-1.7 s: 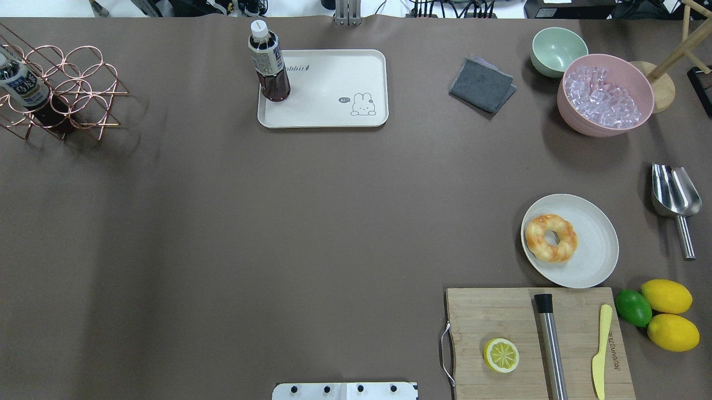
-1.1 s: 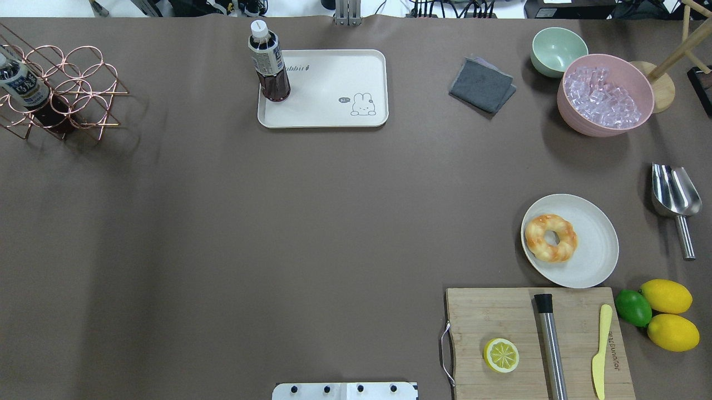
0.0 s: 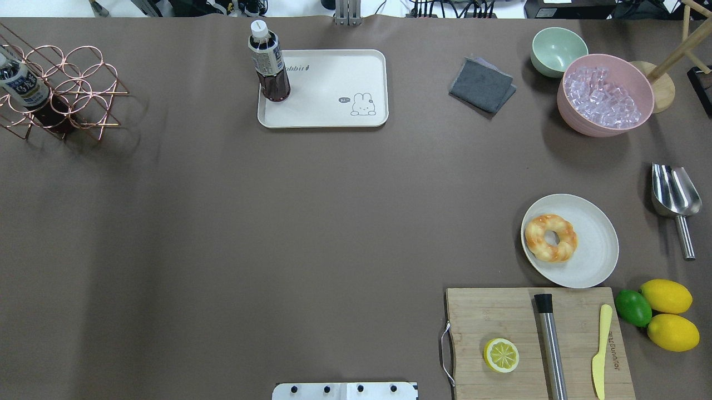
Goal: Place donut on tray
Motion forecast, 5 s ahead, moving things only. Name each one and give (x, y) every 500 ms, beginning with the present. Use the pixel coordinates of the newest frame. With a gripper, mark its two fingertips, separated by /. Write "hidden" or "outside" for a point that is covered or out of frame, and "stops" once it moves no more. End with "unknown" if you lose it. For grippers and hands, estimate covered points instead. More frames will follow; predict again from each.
black robot gripper: outside outside outside outside outside outside outside outside outside (705, 187)/(707, 191) (649, 195)/(655, 190)

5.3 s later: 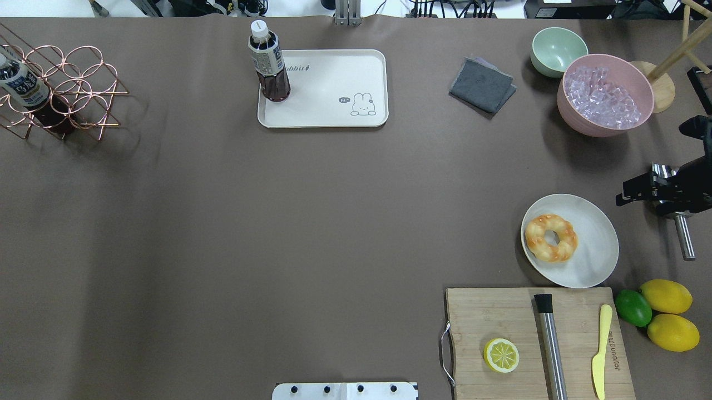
white round plate: (570, 241) (570, 241) (570, 241) (570, 240) (570, 223) (568, 217) (521, 178) (416, 110) (358, 87) (336, 79) (331, 84)
golden glazed donut: (551, 238) (551, 238) (551, 238) (551, 236) (553, 213) (550, 207) (505, 170) (408, 100) (355, 77) (336, 69) (331, 75)
black robot gripper: (617, 200)/(624, 189) (600, 206)/(604, 197) (587, 214)/(589, 205) (600, 224)/(604, 215) (609, 225)/(610, 222) (611, 219)/(612, 216) (564, 186)/(565, 183) (454, 129)/(456, 128) (390, 112)/(391, 112) (364, 107)/(365, 108) (357, 110)/(358, 112)

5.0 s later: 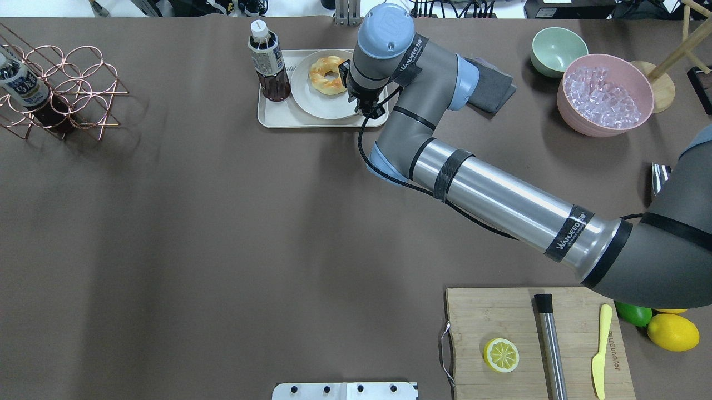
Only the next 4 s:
black robot gripper: (357, 110)/(358, 112) (358, 107)/(360, 114) (407, 113)/(411, 111) (495, 130)/(500, 119) (610, 161)/(616, 151) (706, 194)/(710, 185) outside outside outside

